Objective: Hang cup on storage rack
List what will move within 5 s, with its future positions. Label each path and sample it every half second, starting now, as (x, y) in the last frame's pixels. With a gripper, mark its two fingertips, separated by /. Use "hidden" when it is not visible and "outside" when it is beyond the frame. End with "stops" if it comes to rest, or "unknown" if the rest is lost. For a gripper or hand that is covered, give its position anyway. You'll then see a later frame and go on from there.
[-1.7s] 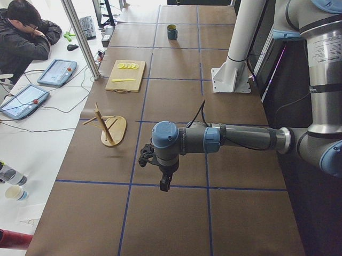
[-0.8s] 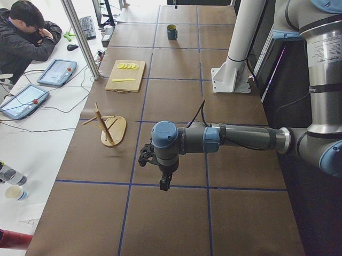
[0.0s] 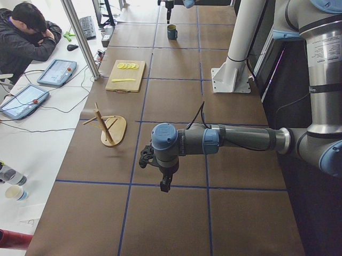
dark teal cup with yellow inside: (172, 32) (172, 32) (172, 32) (173, 32) (171, 34) (166, 36) (164, 47) (165, 61) (169, 67) (172, 74) (173, 75)
robot's right gripper: (168, 23)/(169, 19) (172, 27)/(172, 23) (174, 30)/(174, 26) (174, 30)/(174, 29) (172, 30)/(172, 30) (167, 31)/(167, 31) (165, 44)/(165, 44) (167, 58)/(168, 58) (171, 68)/(171, 68) (176, 72)/(176, 72) (172, 70)/(176, 67)

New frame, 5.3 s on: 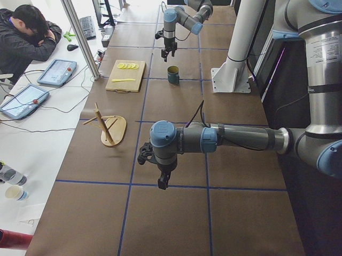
robot's left gripper: (166, 186)/(173, 168) (162, 183)/(170, 165) (151, 175)/(160, 159) (142, 169)/(154, 153) (139, 152)/(151, 139) (143, 111)/(154, 100) (155, 94)/(167, 87) (161, 90)/(172, 85) (169, 90)/(180, 85) (175, 87)/(185, 83) (177, 83)/(188, 79)
robot's right gripper: (166, 61)/(172, 57) (158, 36)/(163, 31) (162, 19)/(162, 13) (174, 6)/(173, 2) (180, 3)/outside stops

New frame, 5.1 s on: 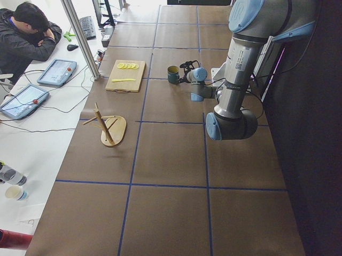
dark teal cup with yellow inside: (173, 75) (173, 75) (173, 74) (173, 74) (173, 73) (173, 72) (167, 72) (156, 71) (144, 71) (129, 71) (113, 71)
robot's left gripper: (178, 82)/(188, 78) (175, 81)/(185, 77) (173, 80)/(183, 77) (173, 81)/(182, 77) (173, 82)/(180, 79) (175, 80)/(178, 79) (173, 78)/(175, 76) (166, 76)/(167, 73) (154, 73)/(153, 70) (134, 70)/(133, 67) (119, 66)/(116, 64)

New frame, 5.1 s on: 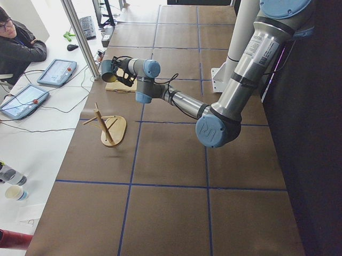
dark teal cup with yellow inside: (109, 71) (101, 80) (97, 87) (97, 92) (96, 97) (96, 102) (95, 107) stops
robot's left gripper: (115, 65)/(112, 64) (105, 73)/(102, 73) (104, 82)/(100, 82) (104, 86)/(101, 86) (104, 93)/(100, 92) (104, 97)/(101, 97) (105, 100)/(102, 100) (111, 100)/(99, 100) (117, 94)/(103, 92) (132, 94)/(121, 83) (130, 108)/(127, 91)

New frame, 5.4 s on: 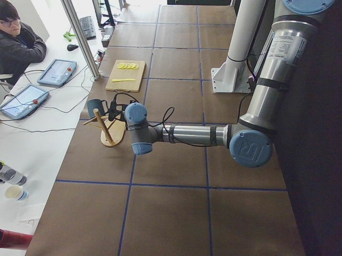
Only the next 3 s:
robot's left gripper: (128, 123)/(130, 107) (124, 142)/(131, 127) (113, 163)/(124, 150) (107, 181)/(122, 171) (129, 191)/(138, 174) (137, 195)/(141, 175) (140, 196)/(144, 176)

